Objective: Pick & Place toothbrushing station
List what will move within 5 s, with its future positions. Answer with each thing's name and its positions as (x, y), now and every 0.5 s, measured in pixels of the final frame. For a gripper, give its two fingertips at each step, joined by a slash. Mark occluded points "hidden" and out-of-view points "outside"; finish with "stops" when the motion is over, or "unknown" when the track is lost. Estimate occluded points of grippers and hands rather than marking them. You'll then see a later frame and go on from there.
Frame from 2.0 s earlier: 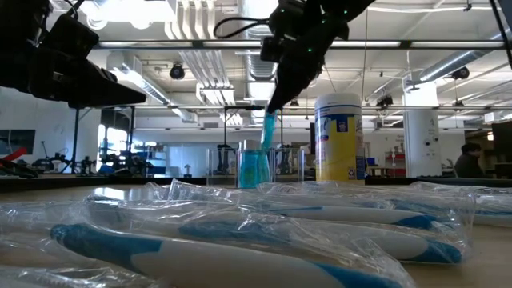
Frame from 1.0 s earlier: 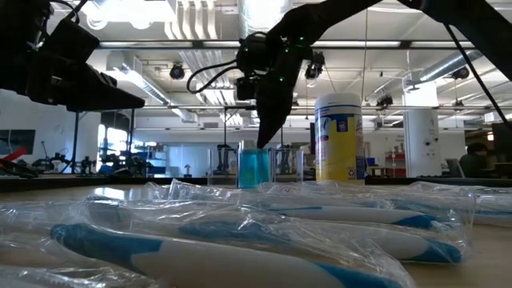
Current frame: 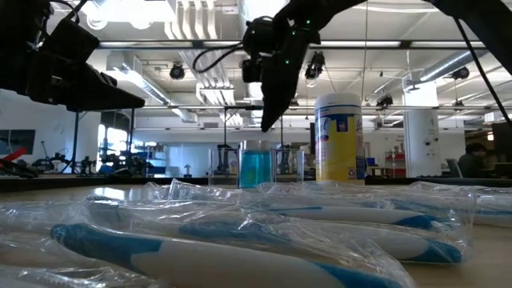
robot's left gripper: (141, 100)/(140, 100) (141, 92)/(141, 92) (142, 75)/(142, 75) (145, 78)/(145, 78) (145, 80)/(145, 80) (145, 84)/(145, 84) (144, 90)/(144, 90) (143, 85)/(143, 85) (142, 86)/(142, 85) (136, 65)/(136, 65) (124, 64)/(124, 64)
robot's right gripper: (261, 125)/(262, 128) (267, 61)/(264, 68) (306, 15)/(305, 16) outside (324, 4)/(318, 12) outside/(324, 16) (342, 21)/(334, 31) (358, 31)/(358, 32) (384, 64)/(384, 65) (396, 51)/(396, 51) (406, 44)/(406, 44)

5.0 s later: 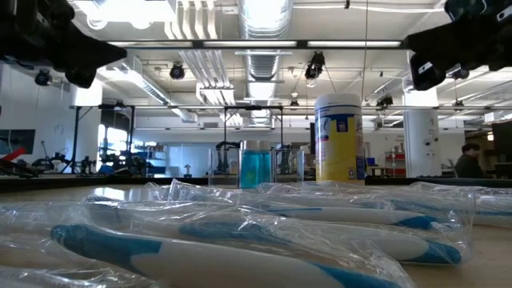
wrapped purple toothbrush: (453, 195) (453, 195) (453, 195) (453, 195) (453, 195) (453, 195) (451, 192) (416, 141) (342, 69) (272, 64) (253, 55)
robot's left gripper: (125, 63)/(125, 63) (122, 70)/(122, 70) (121, 76)/(120, 75) (118, 74)/(118, 73) (118, 74)/(117, 74) (118, 75)/(117, 74) (117, 77)/(117, 77) (117, 80)/(117, 80) (126, 78)/(124, 75) (138, 60)/(128, 48) (163, 46)/(155, 31)
robot's right gripper: (406, 41)/(406, 42) (406, 54)/(406, 54) (423, 64)/(423, 64) (431, 112)/(431, 112) (442, 158)/(444, 166) (436, 195)/(441, 193) (441, 207)/(441, 204) (406, 155)/(406, 155) (305, 21)/(305, 22) (248, 45)/(248, 45) (247, 25)/(247, 25)

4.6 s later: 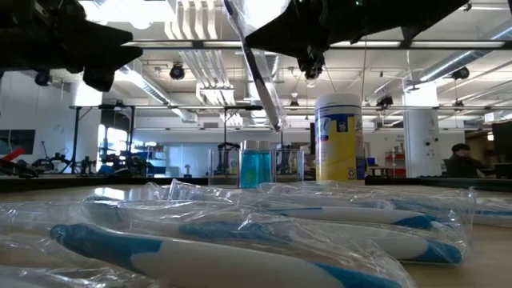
wrapped purple toothbrush: (253, 62) (253, 52) (253, 42) (254, 36) (253, 36) (253, 35) (244, 28) (217, 39) (193, 67) (216, 103) (224, 131)
robot's left gripper: (143, 59)/(133, 46) (173, 45)/(166, 30) (207, 8)/outside outside (238, 1)/outside (250, 4)/outside outside outside (201, 52)/(201, 51) (228, 80)/(229, 80) (232, 113)/(233, 113)
robot's right gripper: (246, 41)/(246, 42) (248, 19)/(248, 20) (248, 8)/(248, 8) (248, 4)/(248, 4) (247, 2)/(247, 2) (248, 1)/(248, 1) outside/(250, 1) (294, 16)/(293, 25) (326, 69)/(325, 69) (326, 81)/(326, 81) (327, 82)/(327, 82)

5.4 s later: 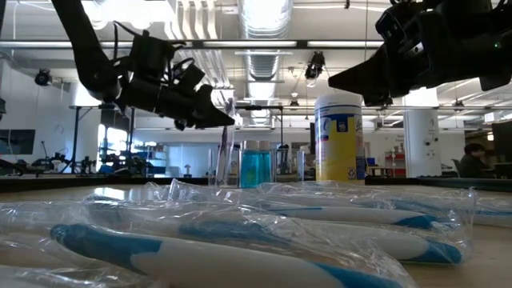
wrapped purple toothbrush: (226, 142) (228, 145) (234, 150) stops
robot's left gripper: (234, 125)/(234, 124) (229, 125)/(233, 123) (217, 105)/(223, 100) (161, 31)/(158, 19) (132, 55)/(132, 55) (131, 83)/(131, 83) (130, 83)/(130, 83) (128, 82)/(128, 82) stops
robot's right gripper: (327, 83)/(327, 83) (327, 83)/(327, 83) (327, 83)/(327, 83) (327, 82)/(327, 83) (326, 80)/(326, 80) (335, 20)/(335, 21) outside outside outside outside outside

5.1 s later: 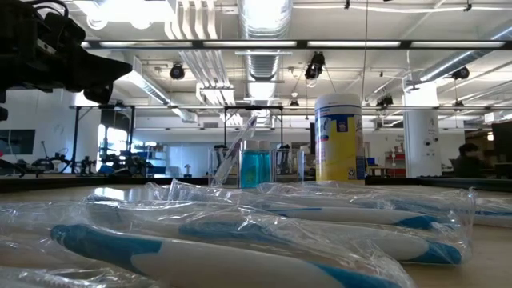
wrapped blue and white toothbrush: (386, 197) (386, 197) (386, 197) (386, 197) (386, 197) (386, 197) (373, 174) (353, 135) (337, 26) (351, 38) (377, 36)
robot's right gripper: outside (391, 4)/(390, 4) (388, 94)/(388, 94) (386, 151)/(385, 152) (370, 189)/(368, 183) (382, 218)/(379, 212) (375, 212)/(372, 209) (342, 132)/(342, 132) (324, 18)/(323, 19) (345, 28)/(344, 29) (373, 37)/(373, 37)

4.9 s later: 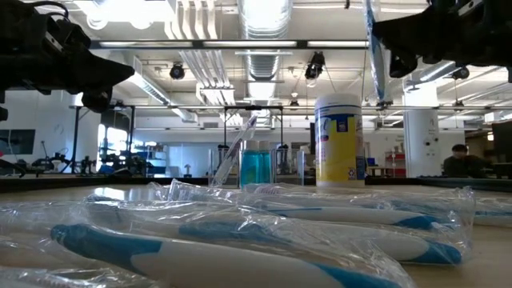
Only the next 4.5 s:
wrapped blue and white toothbrush: (374, 35) (395, 38) (399, 38) (399, 36) (399, 30) (399, 24) (399, 24) (396, 26) (393, 28) (391, 30)
robot's left gripper: (131, 84)/(130, 83) (131, 84)/(130, 83) (131, 85)/(130, 83) (137, 95)/(137, 93) (147, 43)/(147, 41) (213, 29)/(210, 21) (293, 15)/(293, 2) (357, 10)/outside (388, 18)/outside (387, 19)/(395, 4)
robot's right gripper: (370, 31)/(369, 31) (396, 34)/(395, 34) (396, 34)/(396, 34) (395, 33)/(394, 33) (396, 22)/(396, 23) (398, 17)/(397, 18) (395, 21)/(394, 21) (390, 29)/(389, 29) (389, 31)/(388, 32) (388, 33)/(388, 33)

